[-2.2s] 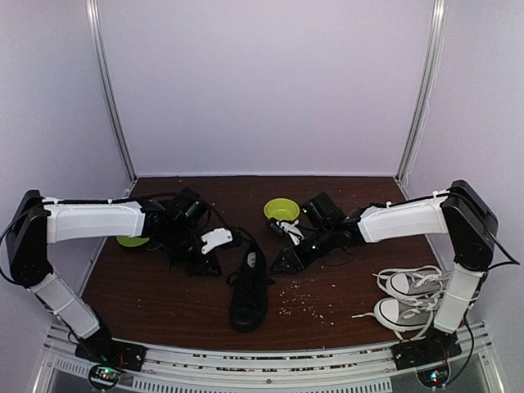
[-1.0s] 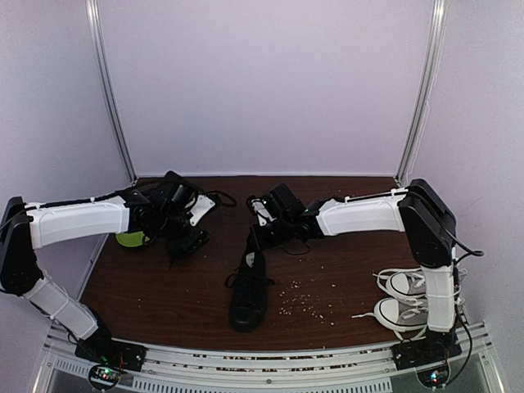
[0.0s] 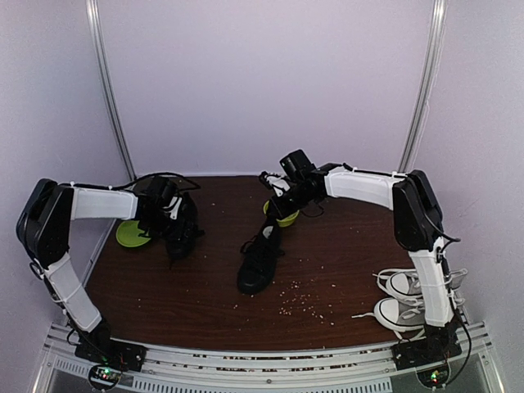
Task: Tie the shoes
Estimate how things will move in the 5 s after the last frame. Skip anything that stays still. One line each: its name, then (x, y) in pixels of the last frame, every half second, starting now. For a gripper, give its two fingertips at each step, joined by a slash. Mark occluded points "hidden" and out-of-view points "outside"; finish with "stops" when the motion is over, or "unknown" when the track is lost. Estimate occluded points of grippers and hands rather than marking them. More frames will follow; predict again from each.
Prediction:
black lace-up shoe: (182, 227) (186, 225) (193, 240) (201, 256) (208, 269) (208, 269) (208, 269) (208, 269) (209, 272) (211, 281) (204, 287)
left gripper: (182, 232)/(187, 211) (185, 230)/(187, 225) (184, 236)/(186, 232) (183, 242)/(185, 239) (184, 250)/(186, 247) (193, 249)/(194, 246) (199, 263)/(202, 258) (202, 266)/(205, 262) (198, 260)/(200, 257) (187, 251)/(188, 248) (193, 250)/(193, 247)
right gripper: (269, 216)/(272, 219) (273, 215)/(282, 223) (255, 231)/(263, 238) (237, 246)/(244, 253) (221, 262)/(227, 268) (220, 268)/(224, 271) (218, 251)/(221, 254) (222, 244)/(224, 247) (229, 247)/(231, 250) (236, 256)/(239, 260) (243, 253)/(251, 262)

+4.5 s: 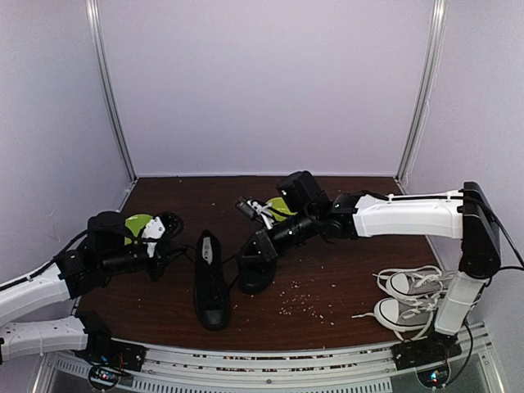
black lace-up shoe: (260, 258) (260, 258) (260, 258) (260, 258) (260, 258) (258, 258) (249, 256) stops
black lace-up shoe: (211, 282) (203, 287) (203, 284) (202, 280) (201, 280) stops
right gripper: (237, 257)/(240, 260) (244, 253)/(252, 262) (203, 259)/(211, 267) (221, 286)/(230, 294) (216, 289)/(224, 298) (215, 289)/(224, 298) (235, 286)/(240, 293) (227, 292)/(233, 297) (217, 294)/(223, 299) (214, 293)/(220, 298) (211, 288)/(215, 292)

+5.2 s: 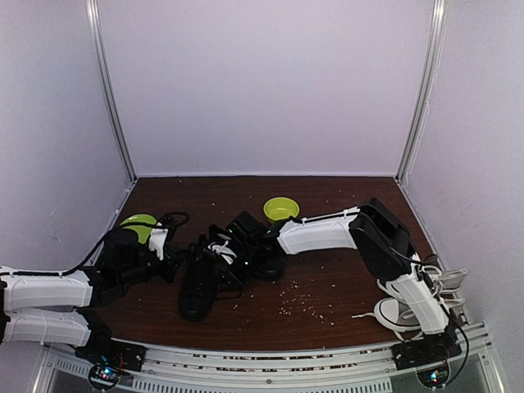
left gripper: (189, 253)/(190, 251) (180, 264)/(182, 252) (151, 222)/(164, 205) (160, 235)/(175, 219) (191, 245)/(193, 242) (182, 249)/(184, 247) (173, 254)/(175, 251) (169, 259)/(170, 256) (170, 267)/(171, 264) (179, 272)/(180, 269) (180, 246)/(181, 243)
right gripper: (210, 286)/(214, 290) (223, 265)/(225, 268) (206, 248)/(208, 251) (200, 240)/(202, 243) (201, 241)/(204, 244) (215, 256)/(220, 260) (229, 271)/(236, 276) (222, 284)/(231, 290) (221, 297)/(230, 302) (233, 285)/(236, 288) (205, 226)/(207, 228)

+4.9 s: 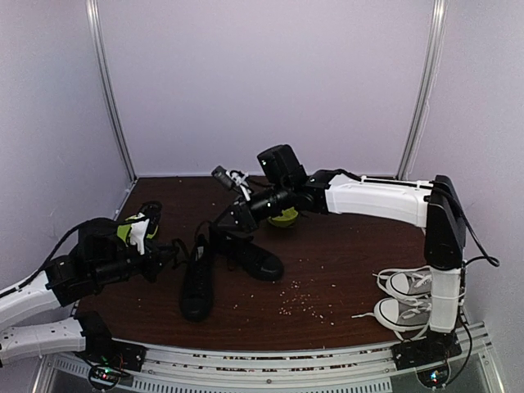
left gripper: (178, 250)/(178, 246) (186, 235)/(187, 232) (186, 232)/(187, 228) (187, 228)/(187, 225) (188, 223)/(189, 220) (196, 232)/(197, 229) (202, 232)/(203, 229) (179, 222)/(181, 217) (178, 243)/(181, 236) (187, 260)/(189, 250) (194, 260)/(196, 251)
right gripper: (215, 225)/(217, 228) (176, 227)/(179, 230) (181, 234)/(185, 239) (186, 241)/(192, 248) (189, 244)/(195, 251) (194, 251)/(199, 258) (197, 249)/(202, 255) (200, 247)/(203, 251) stops

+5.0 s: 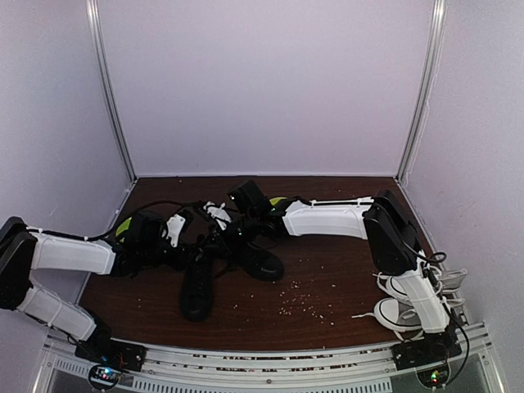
left gripper: (195, 260)/(196, 251) (194, 255)/(195, 252) (189, 252)/(190, 249) (185, 250)/(186, 246) (183, 250)/(184, 246) (183, 248)/(184, 245) (183, 246)/(183, 242) (183, 247)/(184, 244) (182, 245)/(183, 242) (183, 243)/(183, 239) (183, 240)/(184, 236)
right gripper: (198, 245)/(201, 248) (202, 244)/(205, 247) (207, 242)/(209, 245) (208, 242)/(211, 245) (197, 251)/(200, 255) (192, 252)/(196, 258) (191, 250)/(195, 257) (187, 248)/(191, 255) (188, 251)/(192, 256) (188, 247)/(191, 250) (188, 240)/(191, 243)

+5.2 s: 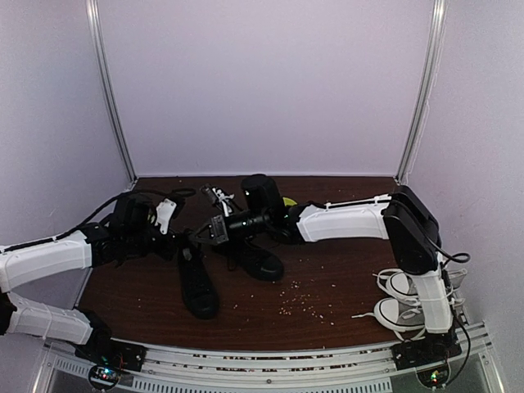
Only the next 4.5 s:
left gripper: (183, 238)/(184, 235) (187, 236)/(188, 232) (191, 249)/(191, 246) (191, 251)/(192, 247) (189, 251)/(190, 248) (189, 251)/(190, 248) (187, 248)/(188, 245) (185, 245)/(186, 242) (176, 269)/(177, 266) (181, 279)/(184, 272)
right gripper: (188, 237)/(191, 240) (195, 231)/(197, 235) (226, 226)/(229, 230) (216, 267)/(220, 271) (191, 267)/(196, 273) (184, 262)/(189, 269) (193, 256)/(197, 261) (203, 250)/(206, 254) (202, 244)/(205, 247) (203, 244)/(205, 247)

